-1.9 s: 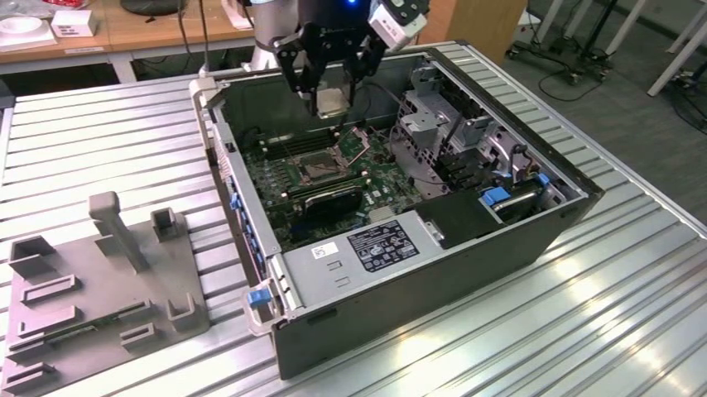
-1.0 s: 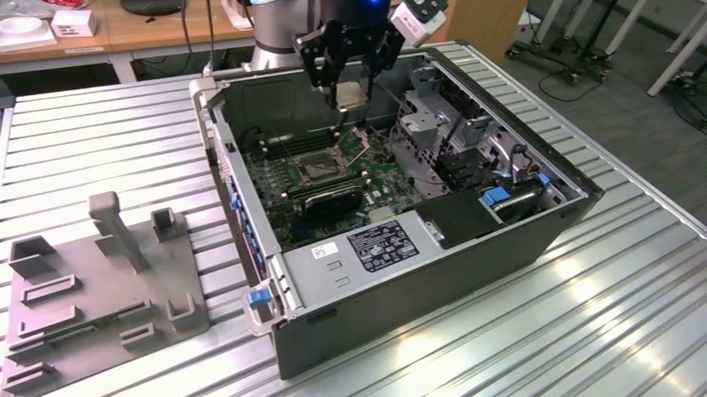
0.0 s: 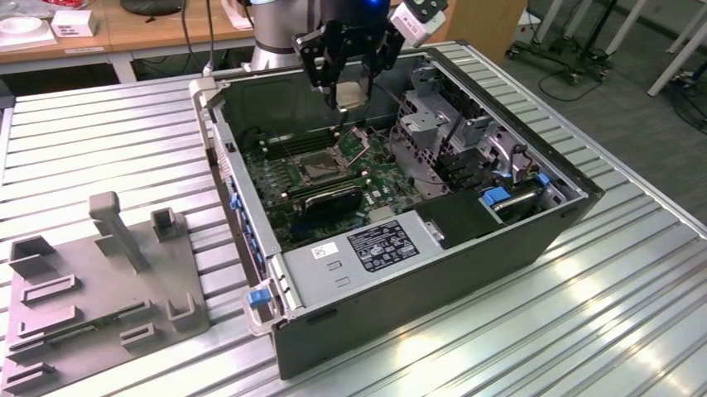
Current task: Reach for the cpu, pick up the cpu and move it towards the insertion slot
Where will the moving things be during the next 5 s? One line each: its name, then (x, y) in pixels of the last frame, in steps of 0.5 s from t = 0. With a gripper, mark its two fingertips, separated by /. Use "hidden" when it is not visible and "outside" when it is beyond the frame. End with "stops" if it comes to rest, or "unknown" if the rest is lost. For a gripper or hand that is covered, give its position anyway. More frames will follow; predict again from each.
square silver CPU: (349, 95) (347, 100) (346, 104) (345, 106) (339, 103) (336, 100) (335, 97) (333, 94) (332, 91) stops
gripper: (361, 98)/(332, 106) (361, 100)/(332, 108) (358, 109)/(328, 115) (356, 115)/(325, 119) (352, 110)/(321, 115) (349, 102)/(319, 107) (349, 102)/(319, 107) (345, 98)/(316, 102) (343, 95)/(314, 100) stops

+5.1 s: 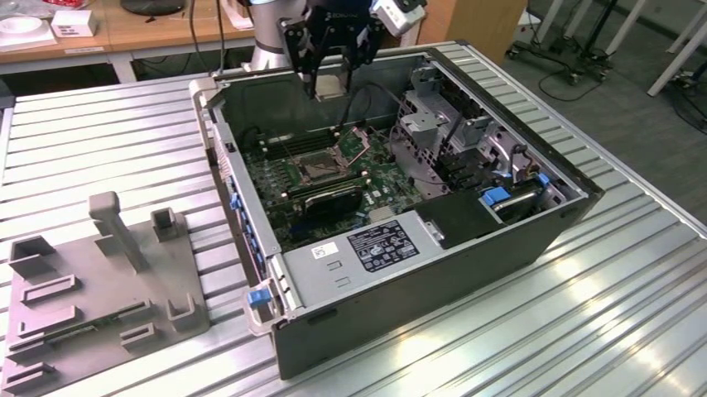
square silver CPU: (328, 87) (323, 80) (321, 77) (320, 76) (320, 76) (320, 75) (318, 74) (317, 72) (315, 68) stops
gripper: (340, 91)/(311, 95) (335, 84)/(306, 88) (333, 82)/(305, 86) (333, 81)/(304, 85) (332, 81)/(304, 85) (332, 81)/(304, 85) (331, 79)/(303, 83) (330, 78)/(302, 82) (327, 74)/(299, 78) stops

